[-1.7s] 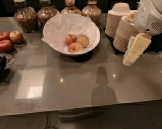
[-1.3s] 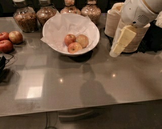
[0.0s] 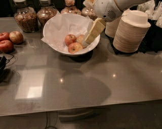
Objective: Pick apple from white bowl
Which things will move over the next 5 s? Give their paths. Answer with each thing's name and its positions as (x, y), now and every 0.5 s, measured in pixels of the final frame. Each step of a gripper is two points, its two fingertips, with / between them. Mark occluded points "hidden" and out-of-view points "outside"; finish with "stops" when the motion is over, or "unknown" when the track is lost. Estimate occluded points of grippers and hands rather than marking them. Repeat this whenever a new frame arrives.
robot gripper: (85, 45)/(84, 4) (76, 43)/(75, 7) (71, 43)/(70, 13) (67, 44)/(68, 16) (65, 44)/(67, 18) (64, 45)/(67, 21) (64, 45)/(68, 23) (64, 45)/(69, 26) (65, 45)/(70, 27) stops

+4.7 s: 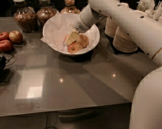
robot gripper: (66, 45)/(71, 27) (66, 45)/(71, 28) (66, 46)/(70, 29) (66, 46)/(70, 29) (65, 46)/(70, 30) (65, 47)/(69, 30) (65, 48)/(69, 31) (65, 47)/(68, 36) (65, 47)/(68, 36) (65, 47)/(68, 36) (64, 47)/(67, 36)

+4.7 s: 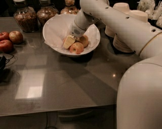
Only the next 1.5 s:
red apple: (69, 42) (67, 40) (64, 35) (68, 28)
robot gripper: (65, 47)/(68, 36) (63, 45)/(66, 34) (59, 40)/(63, 28) (65, 32)/(65, 21)

